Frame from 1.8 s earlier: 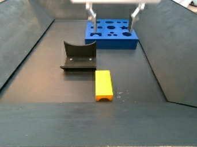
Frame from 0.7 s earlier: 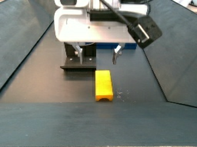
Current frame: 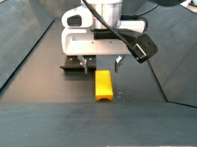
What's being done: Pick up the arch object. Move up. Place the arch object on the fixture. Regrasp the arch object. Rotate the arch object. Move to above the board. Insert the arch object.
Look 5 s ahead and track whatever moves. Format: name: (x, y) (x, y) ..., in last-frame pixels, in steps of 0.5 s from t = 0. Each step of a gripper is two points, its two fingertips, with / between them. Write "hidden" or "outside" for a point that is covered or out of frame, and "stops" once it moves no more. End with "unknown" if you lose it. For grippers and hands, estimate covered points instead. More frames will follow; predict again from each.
yellow arch block: (103, 86) (104, 86) (107, 86) (108, 85) (110, 84) (112, 79) (112, 71) (113, 60) (108, 48) (102, 35) (96, 23)
gripper: (89, 72)/(114, 71) (93, 77)/(117, 76) (101, 78)/(112, 77) (102, 77)/(113, 76) (104, 77)/(114, 76) (104, 72)/(115, 71) (104, 64)/(115, 63) (104, 53)/(117, 52) (105, 41)/(119, 40) (101, 26)/(114, 26) (92, 17)/(104, 17)

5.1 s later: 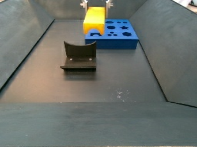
yellow arch block: (95, 20) (90, 21) (84, 22) (80, 23) (78, 24) (81, 32) (81, 44) (80, 53) stops
gripper: (90, 16)/(103, 17) (85, 14)/(97, 15) (80, 15)/(92, 16) (75, 14)/(87, 15) (73, 13)/(85, 14) (75, 21)/(86, 21) (76, 36)/(87, 35) (75, 41)/(85, 41) (67, 38)/(90, 38) (64, 25)/(89, 25) (62, 9)/(89, 8)

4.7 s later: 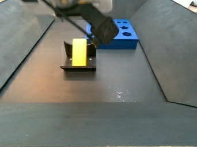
gripper: (63, 19)/(89, 18) (63, 5)/(89, 3) (65, 5)/(90, 3) (65, 7)/(90, 3) (64, 7)/(91, 4) (64, 5)/(91, 3) (64, 4)/(92, 2) (66, 15)/(93, 13) (69, 30)/(93, 28) (69, 41)/(93, 39) (71, 49)/(93, 47)

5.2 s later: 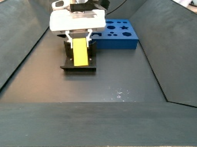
yellow arch block: (80, 52) (87, 47) (99, 33) (115, 20) (131, 7) (140, 3) (135, 6) (135, 7) (136, 7) (138, 7) (139, 7)
gripper: (74, 49)/(88, 48) (82, 43)/(92, 42) (92, 30)/(104, 29) (106, 16)/(118, 16) outside outside outside outside outside outside outside

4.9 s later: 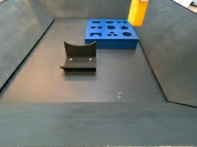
yellow arch block: (139, 7) (139, 7) (138, 7) (138, 6) (138, 6) (138, 6) (137, 14) (135, 25) (133, 35) (131, 43) (130, 50)
gripper: outside outside outside outside outside outside (144, 6)/(131, 6) (140, 20)/(129, 20) (137, 31)/(127, 31) (135, 39)/(125, 39) (140, 40)/(118, 40)

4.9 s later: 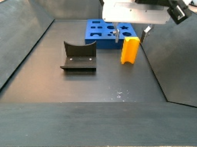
gripper: (140, 42)/(118, 41) (143, 31)/(120, 30) (142, 30)/(122, 32) (139, 29)/(125, 34) (135, 28)/(129, 35) (131, 27)/(133, 36) (128, 27)/(138, 36) (124, 27)/(141, 36) (122, 28)/(144, 35) (120, 29)/(145, 33) (120, 30)/(144, 32)

